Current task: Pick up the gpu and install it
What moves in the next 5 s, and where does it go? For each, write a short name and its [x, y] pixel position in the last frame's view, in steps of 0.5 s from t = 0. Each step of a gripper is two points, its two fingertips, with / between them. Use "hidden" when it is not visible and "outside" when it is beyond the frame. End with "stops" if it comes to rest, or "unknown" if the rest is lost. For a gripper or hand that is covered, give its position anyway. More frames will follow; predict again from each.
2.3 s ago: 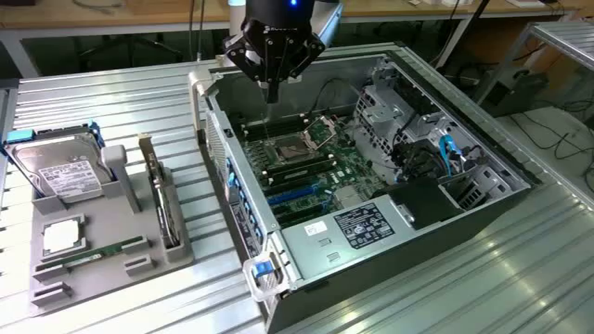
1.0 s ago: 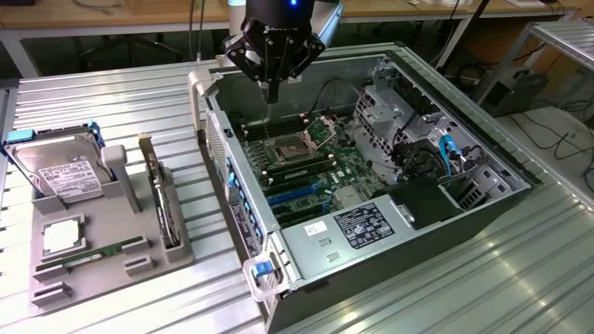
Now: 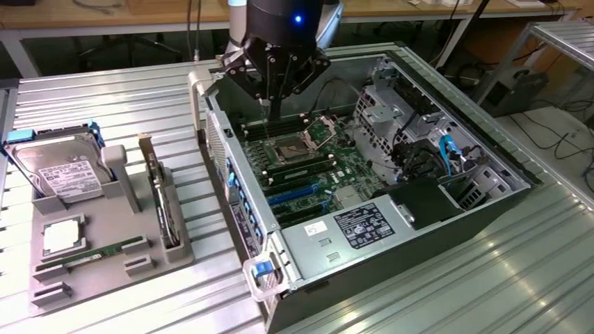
gripper: [272, 117]/[272, 117] [270, 126]/[269, 126] [257, 134]/[257, 134] [235, 143]/[235, 143] [209, 154]/[208, 154] [190, 162]/[190, 162] [168, 166]/[167, 167] [153, 164]/[153, 164] [153, 164]/[152, 164] [153, 164]/[152, 164] [158, 163]/[147, 165]

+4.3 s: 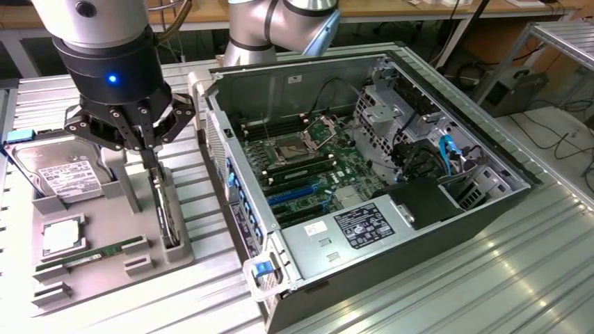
gripper: [153, 164]/[152, 164] [154, 164]/[152, 164] [160, 164]/[143, 167] [161, 171]/[145, 174] [163, 176]/[146, 179] [167, 181]/[146, 186] [169, 186]/[147, 191] [169, 190]/[148, 194] [169, 193]/[149, 198] stops

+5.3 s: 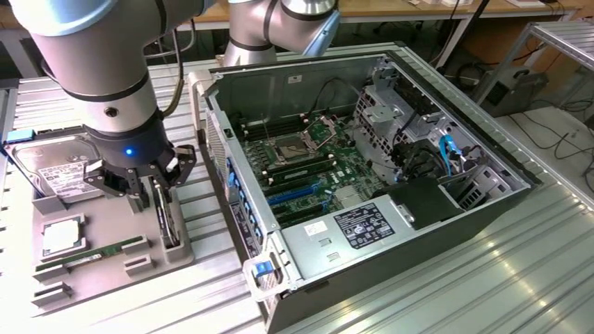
graphics card with black fan: [161, 199] [161, 199] [160, 199] [160, 199] [160, 200] [160, 200] [160, 200] [161, 199] [160, 196] [158, 190] [156, 182]
gripper: [169, 199]/[149, 203] [170, 201]/[150, 206] [170, 202]/[151, 207] [170, 203]/[151, 207] [170, 203]/[152, 207] [166, 204]/[155, 206] [166, 203]/[155, 207] [166, 203]/[155, 206] [165, 199]/[153, 202] [163, 193]/[151, 196] [162, 184]/[150, 187]

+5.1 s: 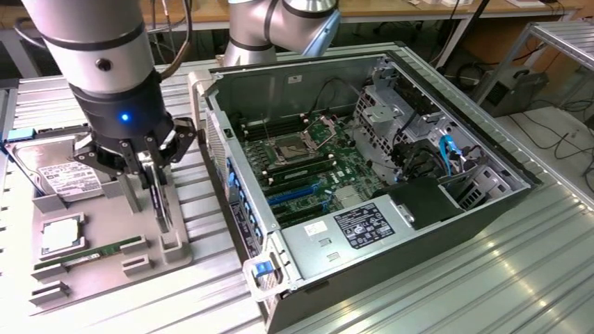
graphics card with black fan: [156, 180] [157, 172] [160, 164] [165, 155] [175, 141] [195, 128] [220, 119] [249, 113] [264, 112] [279, 111] [294, 110]
gripper: [162, 183]/[149, 186] [163, 174]/[150, 177] [165, 165]/[152, 168] [171, 154]/[157, 157] [180, 142]/[165, 145] [197, 123]/[182, 126] [218, 107]/[203, 110] [254, 101]/[240, 103] [273, 101]/[259, 103] [290, 104]/[278, 106] [305, 104]/[293, 106]

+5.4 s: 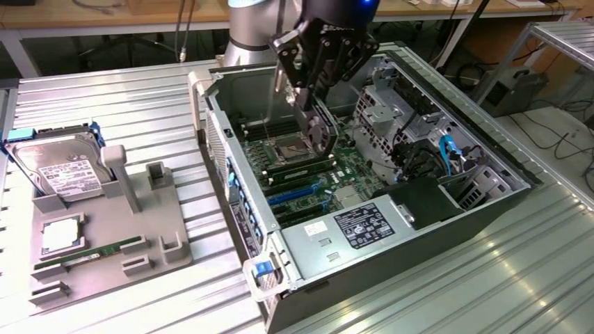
graphics card with black fan: [306, 109] [315, 110] [324, 111] [332, 112] stops
gripper: [314, 105]/[303, 106] [326, 105]/[316, 107] [338, 107]/[328, 109] [341, 111]/[332, 112] stops

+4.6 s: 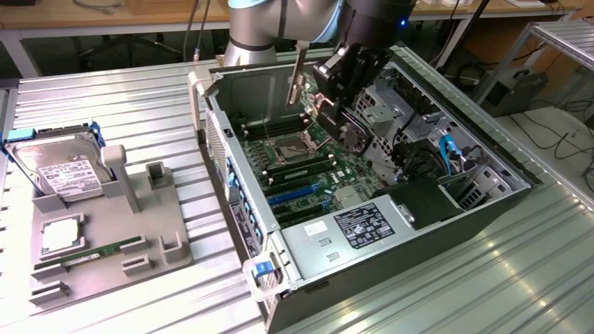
graphics card with black fan: [330, 113] [329, 114] [328, 115] [327, 116] [326, 117] [325, 118] [325, 120] [324, 121] [324, 123] [322, 126] [321, 130]
gripper: [341, 111]/[333, 115] [340, 112]/[334, 116] [339, 113]/[334, 118] [339, 113]/[335, 119] [339, 113]/[336, 119] [339, 113]/[337, 120] [338, 113]/[337, 121] [337, 114]/[337, 122] [335, 116]/[337, 124] stops

